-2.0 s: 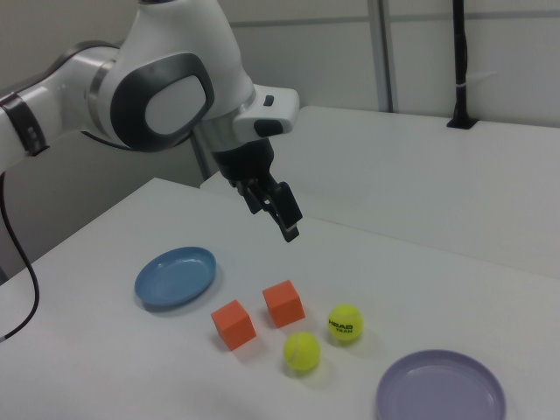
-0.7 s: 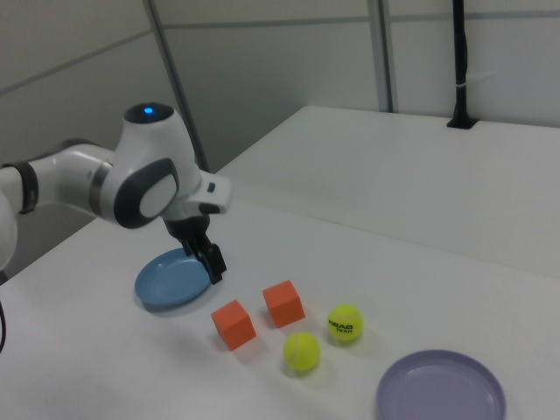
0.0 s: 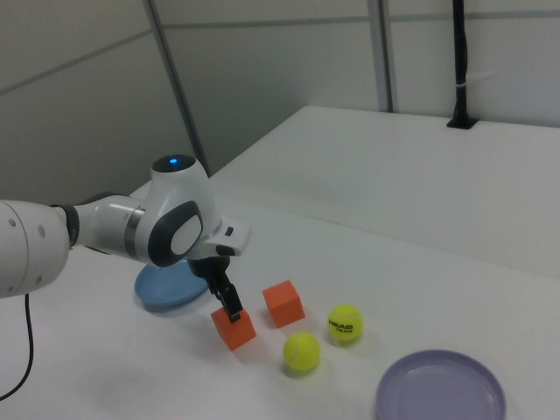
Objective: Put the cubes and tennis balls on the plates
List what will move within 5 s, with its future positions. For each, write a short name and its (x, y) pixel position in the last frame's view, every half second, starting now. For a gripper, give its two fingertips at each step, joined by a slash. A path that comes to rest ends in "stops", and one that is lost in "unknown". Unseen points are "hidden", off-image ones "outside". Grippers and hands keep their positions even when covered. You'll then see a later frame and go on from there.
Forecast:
orange cube: (233, 325) (232, 324) (231, 323) (211, 302) (177, 267) (172, 264) (175, 271) (177, 275) stops
gripper: (235, 319)/(217, 293) (238, 330)/(220, 305) (242, 334)/(226, 310) (232, 302)/(219, 286) (182, 265)/(167, 252) (183, 268)/(169, 256) (179, 268)/(165, 254) (186, 252)/(169, 229) (245, 248)/(230, 222) (272, 273)/(256, 249) (288, 289)/(272, 264)

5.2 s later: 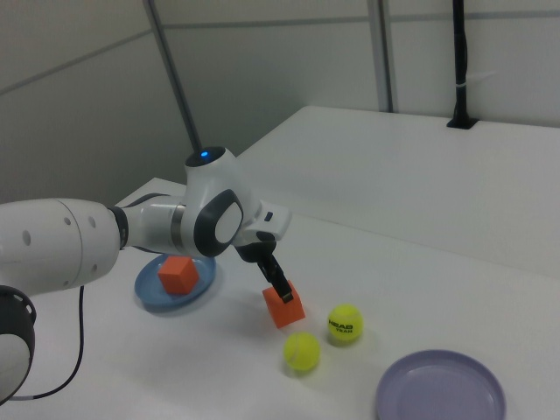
orange cube: (283, 304) (282, 297) (281, 291) (208, 244) (184, 242) (173, 251) (169, 255) stops
gripper: (289, 299)/(272, 274) (290, 316)/(274, 291) (285, 298)/(274, 282) (215, 242)/(200, 228) (167, 248)/(152, 236) (176, 264)/(162, 252) (174, 243)/(153, 225) (197, 239)/(177, 217) (258, 293)/(236, 269) (301, 339)/(276, 312) (311, 359)/(286, 331)

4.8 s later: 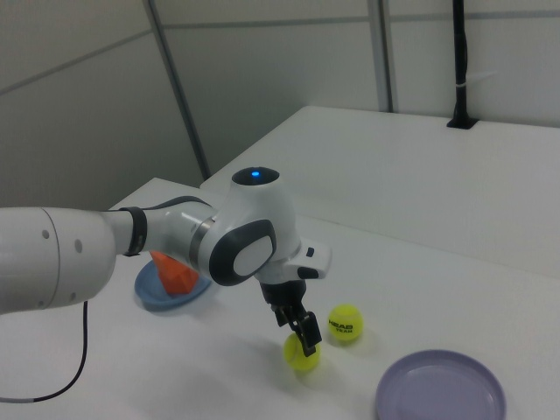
yellow tennis ball: (301, 351) (306, 352) (320, 356) (368, 368) (405, 378) (402, 383) (399, 388) stops
yellow tennis ball with logo: (346, 322) (346, 322) (346, 322) hidden hidden hidden (346, 322) (346, 322) (353, 320) (365, 318) (399, 349)
gripper: (310, 353)/(285, 326) (312, 368)/(288, 342) (325, 369)/(305, 349) (394, 376)/(369, 347) (417, 404)/(393, 373) (424, 383)/(391, 342) (367, 327)/(339, 293) (366, 331)/(339, 298) (358, 343)/(336, 317) (376, 336)/(356, 312) (443, 375)/(420, 345)

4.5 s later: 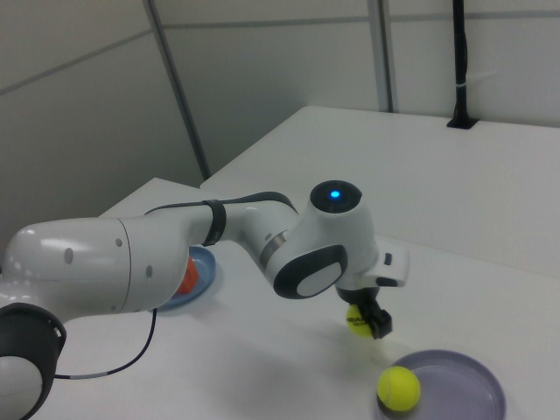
yellow tennis ball with logo: (365, 318) (399, 349) (433, 380) (458, 408) (454, 418) stops
gripper: (376, 336)/(356, 312) (443, 375)/(420, 345) (454, 383)/(421, 341) (425, 343)/(390, 303) (339, 289)/(306, 261) (272, 257)/(239, 235) (267, 256)/(233, 234) (282, 263)/(242, 242) (266, 291)/(221, 269) (274, 294)/(228, 271) unknown

